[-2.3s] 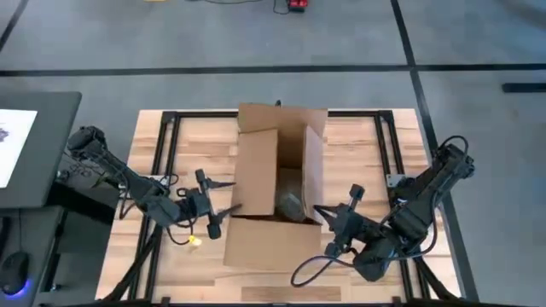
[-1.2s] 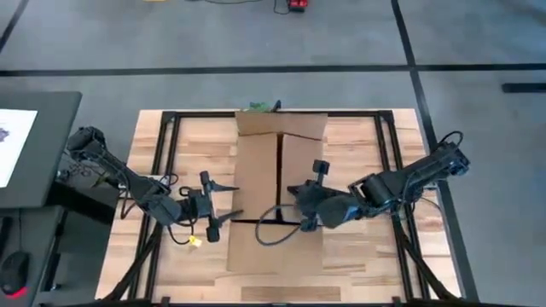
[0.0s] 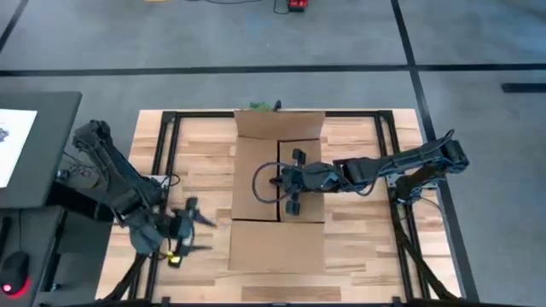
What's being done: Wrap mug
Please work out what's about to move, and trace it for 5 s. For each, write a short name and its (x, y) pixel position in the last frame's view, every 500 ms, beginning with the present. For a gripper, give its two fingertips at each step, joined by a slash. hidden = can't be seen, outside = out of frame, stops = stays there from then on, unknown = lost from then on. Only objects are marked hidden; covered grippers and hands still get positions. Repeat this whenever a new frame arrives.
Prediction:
cardboard box: (278, 186) (279, 184) (285, 172) (297, 165) (302, 164) (303, 164) (304, 164) (296, 167) (293, 170) (294, 173) (295, 176)
left gripper: (212, 248)/(217, 226) (230, 256)/(232, 235) (247, 230)/(245, 214) (253, 209)/(249, 193) (257, 198)/(253, 182) (259, 193)/(254, 177) (259, 192)/(254, 177) (260, 184)/(255, 169) (259, 178)/(255, 164) (258, 175)/(254, 161) (257, 172)/(254, 159)
right gripper: (270, 182)/(270, 180) (273, 180)/(273, 178) (280, 175)/(280, 173) (284, 174)/(284, 172) (299, 168)/(299, 165) (329, 151)/(330, 148) (359, 111)/(360, 108) (340, 124)/(340, 122) (322, 144)/(322, 141) (313, 157)/(314, 154) (304, 170)/(305, 168)

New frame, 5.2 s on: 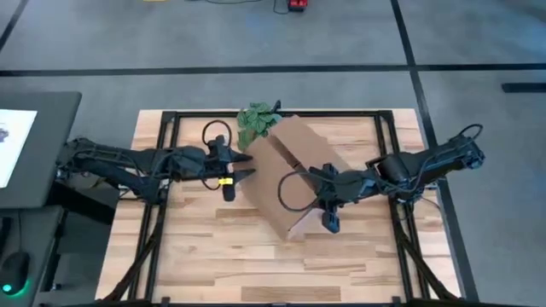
cardboard box: (295, 177) (292, 177) (292, 177) (289, 176) (288, 175) (287, 174) (287, 174) (287, 174) (285, 178) (283, 183) (282, 185)
left gripper: (256, 171)/(253, 158) (254, 171)/(252, 159) (253, 171)/(251, 159) (253, 161)/(250, 148) (252, 156)/(250, 143) (247, 155)/(245, 142) (235, 159)/(233, 147) (240, 163)/(237, 153) (237, 158)/(234, 147) (234, 152)/(231, 141) (230, 160)/(228, 149)
right gripper: (300, 176)/(301, 173) (313, 207)/(313, 205) (327, 150)/(327, 148) (305, 170)/(305, 167) (291, 168)/(291, 166) (280, 166)/(280, 164) (276, 164)/(276, 162) (272, 164)/(272, 162) (271, 170)/(271, 168) (270, 176)/(270, 175) (270, 180)/(270, 179)

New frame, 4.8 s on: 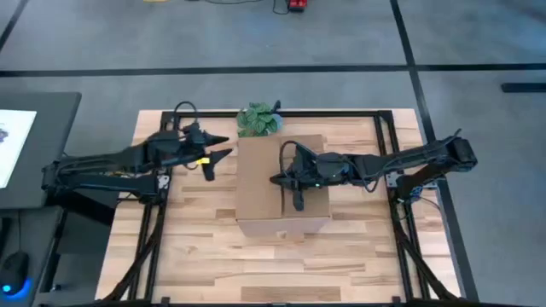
left gripper: (233, 149)/(229, 138) (225, 177)/(225, 164) (207, 174)/(207, 162) (206, 176)/(206, 166) (209, 175)/(208, 165) (212, 172)/(211, 162) (215, 169)/(214, 159) stops
right gripper: (270, 180)/(270, 178) (270, 181)/(270, 179) (270, 181)/(270, 179) (270, 181)/(270, 179) (269, 181)/(269, 179) (268, 181)/(268, 180) (267, 182)/(267, 180) (270, 178)/(270, 176) (302, 172)/(302, 171) (328, 180)/(328, 178) (337, 180)/(337, 178)

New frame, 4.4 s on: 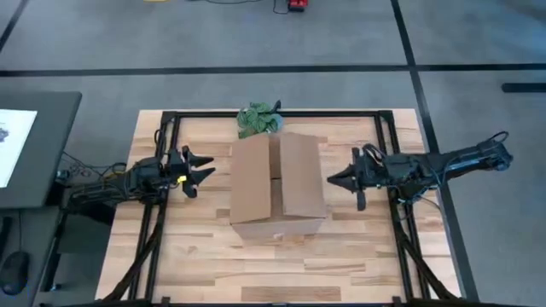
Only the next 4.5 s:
right gripper: (327, 180)/(327, 178) (335, 180)/(335, 178) (342, 180)/(342, 179) (340, 182)/(340, 180) stops

